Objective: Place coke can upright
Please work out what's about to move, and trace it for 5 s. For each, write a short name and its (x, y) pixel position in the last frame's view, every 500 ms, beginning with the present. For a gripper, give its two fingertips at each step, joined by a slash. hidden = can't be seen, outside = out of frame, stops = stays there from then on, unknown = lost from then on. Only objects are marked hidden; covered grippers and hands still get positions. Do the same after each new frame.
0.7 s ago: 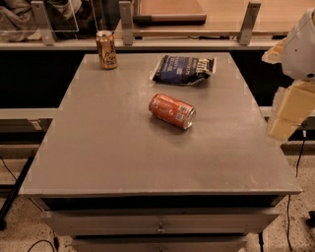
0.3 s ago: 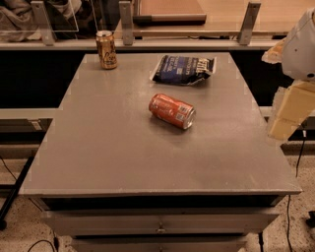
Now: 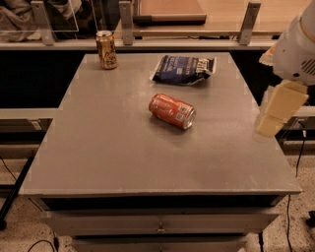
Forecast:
red coke can: (172, 111) (172, 111) (172, 111) (172, 110) (171, 106) (171, 107) (170, 108) (169, 109) (169, 109) (172, 107) (176, 95)
robot gripper: (261, 138)/(261, 61) (225, 132)/(238, 68) (199, 128)/(218, 74) (182, 127)/(201, 80) (171, 127)/(188, 86) (164, 127)/(182, 86) (157, 127)/(175, 87) (159, 126)/(175, 94) (162, 124)/(171, 102) (165, 121)/(174, 100) (169, 109)/(178, 88)

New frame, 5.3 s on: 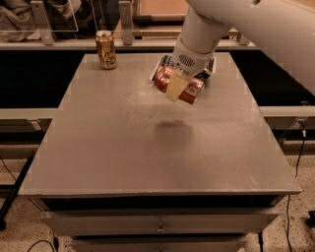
red coke can: (179, 85) (181, 82) (180, 85) (177, 86) (174, 87) (173, 88) (173, 92) (172, 95) (170, 99) (170, 103) (170, 106)
robot gripper: (171, 99)/(180, 79) (172, 96)/(178, 75) (170, 96)/(176, 76) (166, 96)/(171, 77) (163, 97)/(168, 79) (164, 98)/(168, 81) (164, 101)/(167, 84) (163, 107)/(167, 87) (162, 112)/(165, 92) (162, 115)/(165, 95) (161, 118)/(165, 98)

